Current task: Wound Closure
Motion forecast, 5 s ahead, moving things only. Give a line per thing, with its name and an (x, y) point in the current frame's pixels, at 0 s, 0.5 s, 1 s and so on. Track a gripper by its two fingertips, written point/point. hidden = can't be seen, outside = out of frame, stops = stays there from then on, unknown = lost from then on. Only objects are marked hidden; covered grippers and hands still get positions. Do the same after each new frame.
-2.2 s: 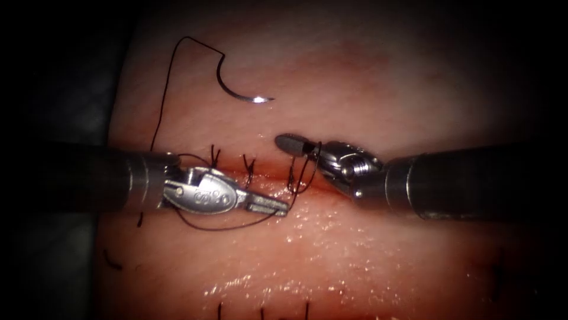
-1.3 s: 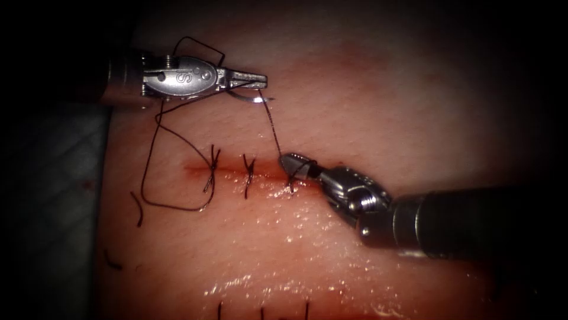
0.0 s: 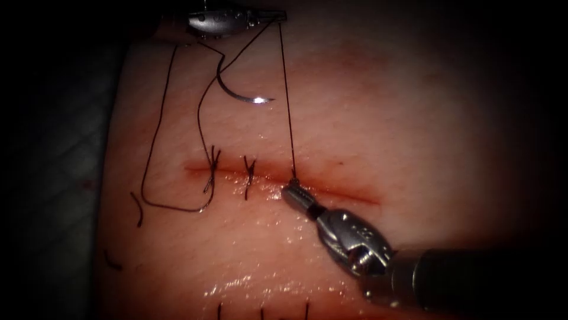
long black suture thread: (208, 113) (211, 113) (210, 116) (203, 123) (201, 127) (200, 130) (199, 132) (198, 132) (199, 133) (197, 138) (192, 147)
short black thread offcut: hidden hidden hidden (302, 175) (302, 175) (302, 175) (302, 175) hidden hidden hidden (307, 204)
left gripper: (287, 13)/(287, 20) (297, 10)/(297, 16) (294, 16)/(294, 22) (272, 37)/(272, 44) (262, 68)/(262, 77) (263, 79)/(263, 90) (266, 87)/(267, 99) (271, 91)/(272, 104) (279, 94)/(279, 107) (280, 120)/(280, 134) (275, 162)/(275, 176)
right gripper: (287, 187)/(282, 192) (290, 189)/(285, 194) (297, 202)/(285, 218) (318, 218)/(291, 260) (348, 182)/(328, 226) (342, 147)/(322, 188) (307, 132)/(288, 169) (278, 130)/(260, 165) (263, 134)/(247, 171) (276, 139)/(260, 177) (302, 148)/(287, 186)

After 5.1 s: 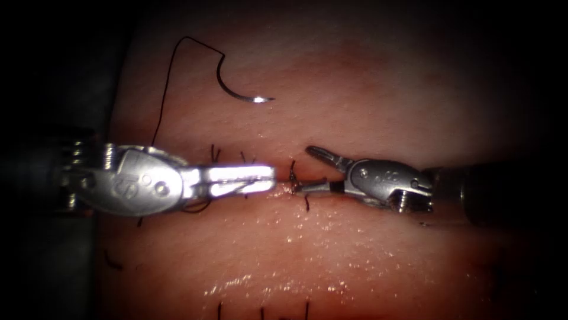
long black suture thread: (191, 148) (205, 183) (217, 204) (209, 196) (197, 190) (203, 193) (204, 192) (204, 189) (205, 183) (210, 171) (217, 186)
short black thread offcut: (307, 204) (300, 193) (300, 193) (300, 193) (300, 193) (300, 193) (300, 194) (301, 198) (302, 200) (304, 200) (303, 196)
left gripper: (274, 171)/(274, 185) (344, 302)/(343, 316) outside (287, 262)/(284, 319) (248, 244)/(249, 319) (286, 266)/(286, 319) (280, 267)/(279, 319) (241, 241)/(246, 316) (200, 201)/(219, 289) (154, 141)/(203, 224) (106, 116)/(159, 198)
right gripper: (307, 149)/(292, 188) (390, 147)/(378, 188) (383, 148)/(370, 189) (373, 152)/(360, 193) (365, 164)/(352, 208) (333, 194)/(322, 236) (290, 233)/(289, 239) (284, 235)/(283, 241) (285, 241)/(284, 248) (297, 253)/(296, 260) (312, 319)/(312, 319)

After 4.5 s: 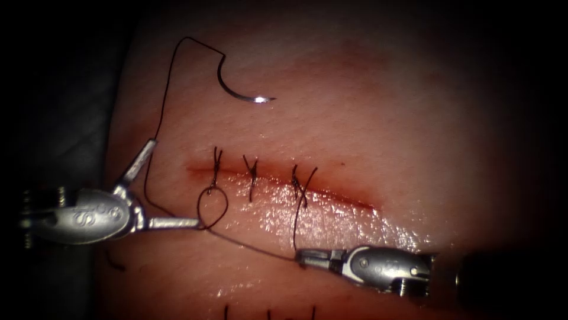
long black suture thread: (210, 171) (217, 186) stops
short black thread offcut: (304, 200) (303, 196) hidden hidden hidden hidden (304, 190) (303, 189) (303, 182) hidden hidden
left gripper: (154, 141)/(203, 224) (106, 116)/(159, 198) (189, 146)/(222, 200) (273, 175)/(284, 201) (320, 189)/(319, 201) (312, 179)/(310, 200) (307, 174)/(304, 199) (310, 181)/(308, 199) (314, 173)/(312, 205) (317, 183)/(316, 191) (306, 180)/(305, 188)
right gripper: (297, 253)/(296, 260) (312, 319)/(312, 319) (348, 297)/(348, 301) (383, 275)/(383, 282) (401, 263)/(400, 271) (393, 263)/(392, 271) (385, 263)/(384, 271) (382, 261)/(382, 269) (383, 262)/(382, 270) (377, 256)/(376, 266) (346, 223)/(341, 245)

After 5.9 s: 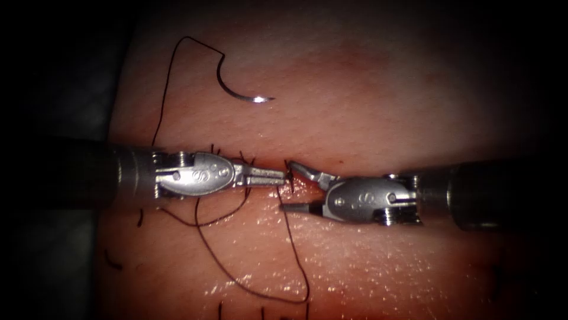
left gripper: (286, 174)/(285, 182) (285, 181)/(284, 190) (286, 181)/(285, 190) (287, 182)/(286, 191) (286, 186)/(285, 195) (285, 190)/(283, 199) (269, 203)/(267, 212) (251, 192)/(251, 215) (200, 208)/(204, 233) (183, 231)/(192, 271) (188, 242)/(201, 299)
right gripper: (290, 164)/(280, 208) (269, 155)/(260, 198) (260, 152)/(252, 195) (254, 149)/(247, 193) (261, 147)/(252, 192) (268, 144)/(256, 190) (308, 162)/(290, 204) (340, 173)/(321, 215) (357, 180)/(340, 220) (358, 183)/(340, 224) (356, 185)/(338, 225)

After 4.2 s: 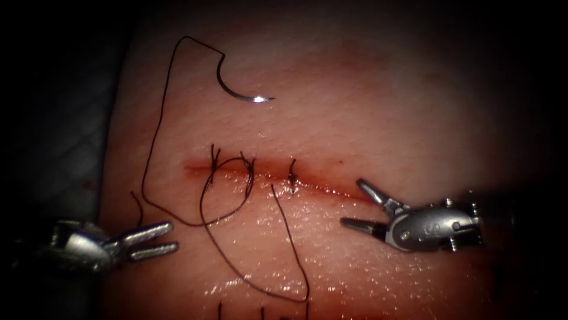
short black thread offcut: hidden hidden hidden hidden hidden hidden hidden (186, 90) (199, 108) (198, 117) (193, 119)
left gripper: (171, 227)/(177, 247) (191, 233)/(202, 286) (182, 249)/(196, 303) (167, 268)/(182, 314) (164, 271)/(177, 319) (168, 210)/(181, 287) (172, 113)/(189, 201) (194, 82)/(212, 147) (205, 100)/(225, 153) (204, 112)/(223, 166) (198, 115)/(219, 167)
right gripper: (359, 181)/(342, 222) (357, 184)/(339, 224) (356, 185)/(338, 226) (354, 187)/(336, 228) (354, 190)/(335, 233) (366, 190)/(348, 237) (379, 182)/(364, 230) (352, 158)/(342, 192) (286, 115)/(284, 123) (202, 88)/(200, 96) (192, 100)/(191, 107)

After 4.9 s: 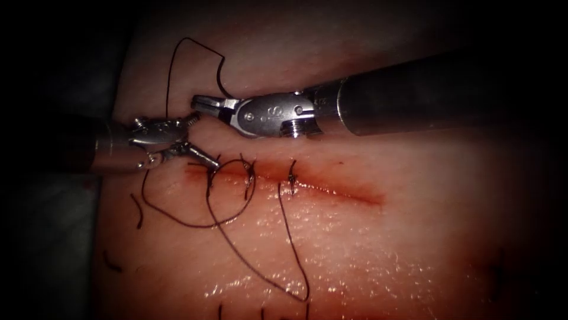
left gripper: (199, 115)/(219, 167) (197, 116)/(219, 166) (194, 117)/(217, 167) (187, 114)/(208, 170) (160, 95)/(178, 161) (197, 83)/(216, 144) (220, 76)/(238, 135) (233, 72)/(249, 129) (246, 72)/(258, 127) (254, 83)/(255, 133) (257, 108)/(254, 115)
right gripper: (193, 99)/(192, 107) (189, 103)/(187, 111) (189, 108)/(187, 115) (188, 106)/(186, 114) (192, 114)/(188, 120) (254, 121)/(251, 140) (312, 132)/(308, 160) (366, 145)/(361, 181) (409, 157)/(402, 199) (406, 166)/(399, 209) (408, 171)/(399, 213)

